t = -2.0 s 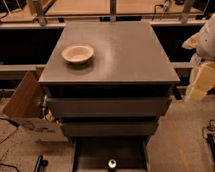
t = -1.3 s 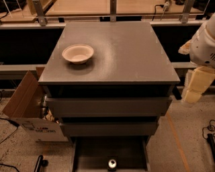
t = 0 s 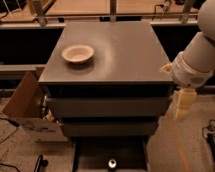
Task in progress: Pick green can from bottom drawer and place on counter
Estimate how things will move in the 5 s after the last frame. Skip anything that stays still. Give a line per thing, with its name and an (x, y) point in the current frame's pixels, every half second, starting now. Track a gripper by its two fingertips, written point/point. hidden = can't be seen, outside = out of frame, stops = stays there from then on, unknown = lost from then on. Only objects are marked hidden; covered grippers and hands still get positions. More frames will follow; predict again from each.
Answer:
robot gripper: (160, 70)/(177, 120) (157, 71)/(179, 120) (151, 77)/(175, 124) (144, 83)/(172, 127) (143, 85)/(172, 128) (131, 94)/(165, 134) (124, 95)/(160, 133) (121, 100)/(157, 136) (112, 112)/(148, 142) (110, 115)/(147, 142) (104, 126)/(141, 144)

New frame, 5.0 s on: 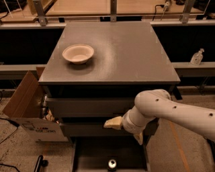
robot gripper: (104, 126)/(141, 144) (103, 129)/(140, 146) (100, 134)/(136, 147) (95, 144)/(130, 150) (93, 146)/(127, 151) (93, 151)/(126, 153) (95, 155)/(126, 158) (95, 159)/(125, 162) (96, 162)/(125, 165) (98, 164)/(124, 168) (100, 166)/(123, 169)

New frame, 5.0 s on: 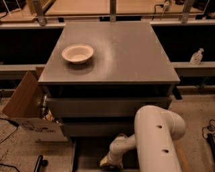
green can: (112, 165) (112, 165) (113, 165) (113, 163) (113, 160) (119, 157) (125, 155) (126, 154) (127, 153) (130, 146) (134, 135)
robot gripper: (100, 166)/(123, 169) (102, 166)/(120, 168) (104, 165)/(119, 167) (104, 164)/(119, 166) (105, 161)/(119, 164) (113, 159)/(124, 161) (120, 157)/(130, 158) (121, 157)/(131, 158) (122, 156)/(132, 157) (127, 150)/(138, 149) (131, 141)/(142, 138)

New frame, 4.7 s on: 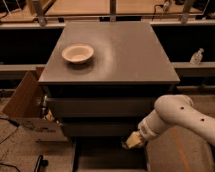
green can: (131, 143) (135, 131) (137, 114) (135, 91) (128, 70) (125, 57) (123, 57) (121, 56) (121, 57) (119, 57) (116, 54)
robot gripper: (129, 148)/(139, 146) (132, 137)/(143, 133) (133, 120)/(145, 114) (129, 96)/(143, 89) (122, 74)/(138, 68) (119, 60)/(135, 56) (117, 60)/(134, 56) (115, 60)/(132, 56) (114, 61)/(131, 57) (114, 63)/(129, 59) (112, 64)/(127, 61)

